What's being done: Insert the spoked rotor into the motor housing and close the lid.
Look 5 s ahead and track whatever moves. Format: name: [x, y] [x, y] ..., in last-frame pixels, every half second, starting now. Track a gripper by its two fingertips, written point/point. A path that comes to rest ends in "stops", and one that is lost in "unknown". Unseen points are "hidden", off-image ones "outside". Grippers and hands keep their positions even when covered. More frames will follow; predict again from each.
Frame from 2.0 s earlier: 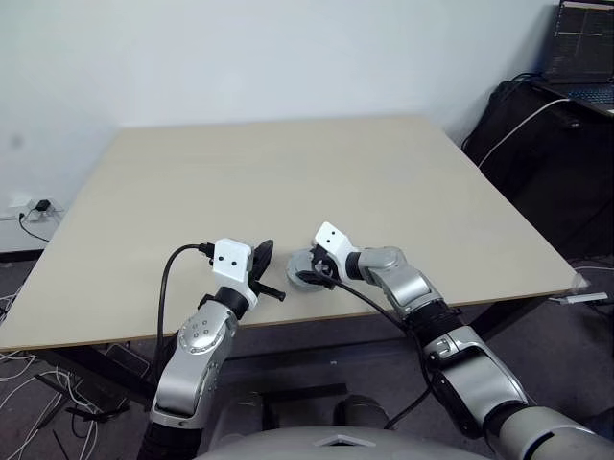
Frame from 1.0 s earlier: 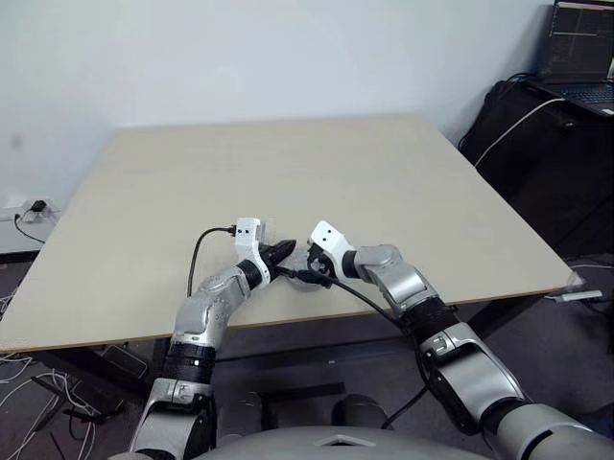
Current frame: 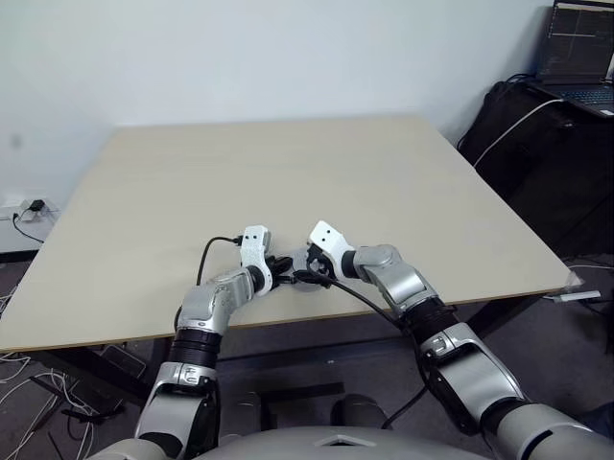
gray motor housing with lid: [306, 270] [313, 270] [314, 269] [314, 269] [311, 270] [307, 271] [306, 271] [305, 270] [304, 266] [296, 252] [286, 246]
left gripper: [293, 259]/[285, 259] [299, 260]/[291, 261] [300, 260]/[291, 261] [300, 260]/[291, 262] [296, 259]/[288, 262] [291, 259]/[284, 262] [290, 261]/[283, 263] [286, 261]/[278, 263] [246, 243]/[234, 252] [247, 266]/[239, 279] [259, 260]/[259, 281]
right gripper: [293, 274]/[309, 250] [308, 275]/[329, 250] [334, 272]/[360, 255] [320, 260]/[332, 269] [310, 260]/[323, 273] [297, 264]/[309, 280] [303, 266]/[311, 280] [301, 269]/[311, 280] [306, 264]/[313, 277] [302, 250]/[308, 264] [293, 244]/[300, 261]

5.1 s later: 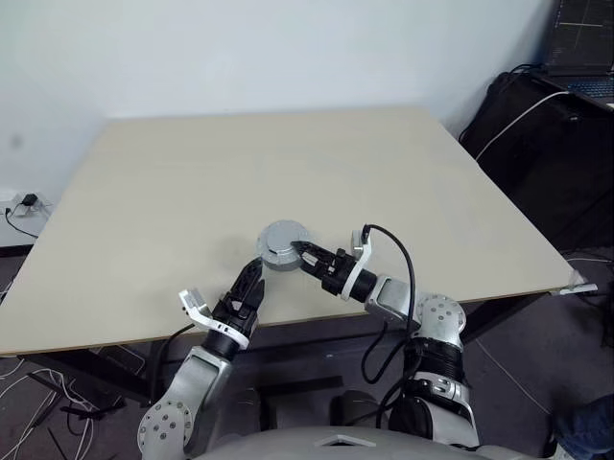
gray motor housing with lid: [284, 245] [274, 259] [267, 270] [266, 270] [257, 264] [245, 236] [243, 223] [240, 236] [237, 246] stops
left gripper: [261, 257]/[263, 280] [260, 256]/[263, 280] [263, 256]/[262, 283] [265, 258]/[262, 280] [256, 254]/[254, 275] [245, 227]/[242, 245] [244, 212]/[242, 230] [244, 224]/[236, 247] [241, 268]/[209, 282] [217, 271]/[174, 278] [213, 268]/[170, 276]
right gripper: [291, 243]/[298, 261] [282, 256]/[290, 274] [276, 267]/[285, 285] [278, 267]/[291, 281] [291, 272]/[317, 261] [304, 270]/[334, 249] [304, 272]/[334, 250] [305, 273]/[334, 253] [314, 269]/[346, 256] [334, 262]/[369, 255] [343, 262]/[378, 257]

